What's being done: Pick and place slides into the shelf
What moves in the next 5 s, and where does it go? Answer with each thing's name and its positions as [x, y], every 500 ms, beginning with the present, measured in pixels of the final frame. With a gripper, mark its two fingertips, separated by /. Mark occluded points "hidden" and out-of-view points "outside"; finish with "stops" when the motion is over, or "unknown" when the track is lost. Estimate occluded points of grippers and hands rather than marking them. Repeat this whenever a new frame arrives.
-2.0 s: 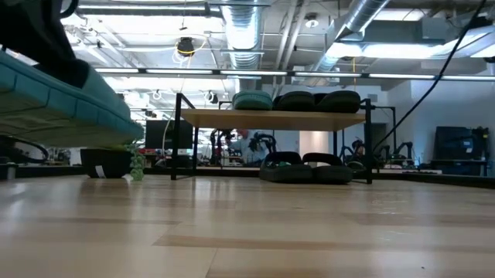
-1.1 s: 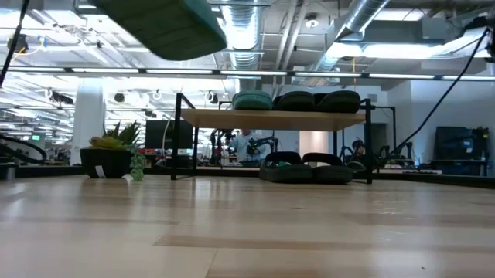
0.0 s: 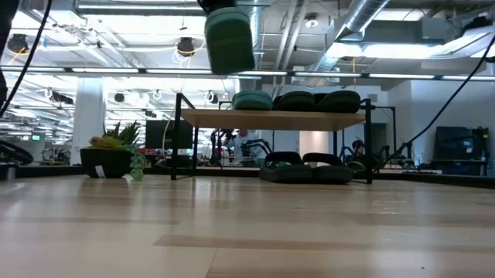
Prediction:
teal slide sandal: [230, 41] [225, 59] [221, 77] [215, 84] [210, 89] [207, 92] [206, 93] [210, 93] stops
robot's left gripper: [233, 36]/[233, 36] [225, 56]/[225, 56] [222, 75]/[222, 75] [221, 75]/[221, 75] [216, 78]/[216, 78] [214, 81]/[214, 81] [217, 93]/[217, 93] [227, 88]/[227, 88] [230, 89]/[230, 89] [229, 92]/[229, 92] [227, 94]/[227, 94]

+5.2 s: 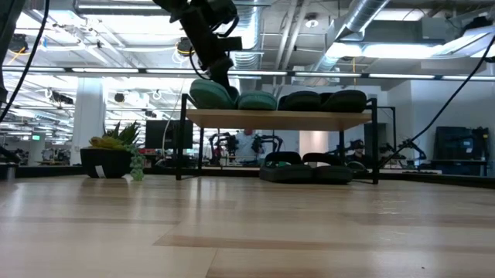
teal slide sandal: [213, 95] [218, 93] [217, 93] [225, 83] [226, 79] [222, 83] [223, 86] [223, 88] [222, 90] stops
robot's left gripper: [231, 92]/[231, 92] [235, 88]/[235, 88] [228, 90]/[228, 90] [225, 79]/[225, 79] [226, 75]/[226, 75] [222, 87]/[222, 87] [223, 90]/[223, 90] stops

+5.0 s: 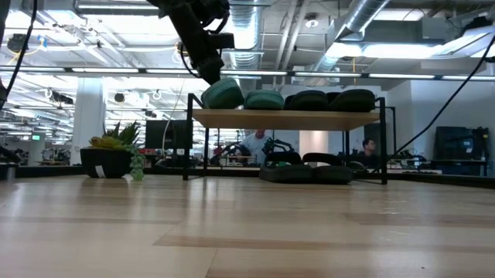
robot's left gripper: [219, 90]/[220, 92] [222, 81]/[223, 83] [233, 75]/[234, 77] [235, 75]/[235, 76] [245, 76]/[246, 76] [245, 90]/[246, 90] [245, 98]/[245, 99] [241, 103]/[241, 103] stops

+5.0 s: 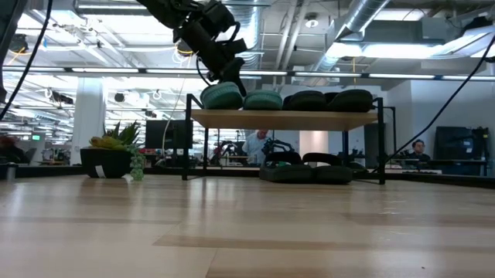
robot's left gripper: [242, 106]/[242, 106] [244, 106]/[244, 106] [251, 92]/[251, 92] [247, 77]/[247, 77] [241, 21]/[241, 21] outside outside outside outside outside outside

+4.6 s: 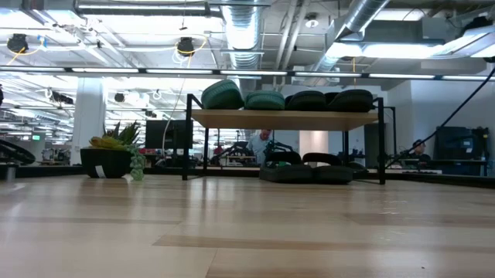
robot's left gripper: outside outside outside outside outside outside outside outside [121, 17]/[121, 17] [119, 13]/[119, 13] [119, 22]/[119, 22]
robot's right gripper: outside outside outside outside outside outside outside outside [437, 6]/[421, 18] outside/[432, 12] [446, 14]/[425, 25]

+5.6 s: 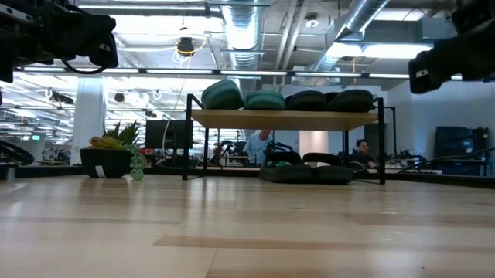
robot's left gripper: [112, 22]/[112, 22] [107, 8]/[107, 8] outside outside [132, 45]/[132, 45] [126, 67]/[126, 67] [123, 93]/[123, 93] stops
robot's right gripper: [437, 48]/[418, 56] [433, 37]/[414, 45] stops

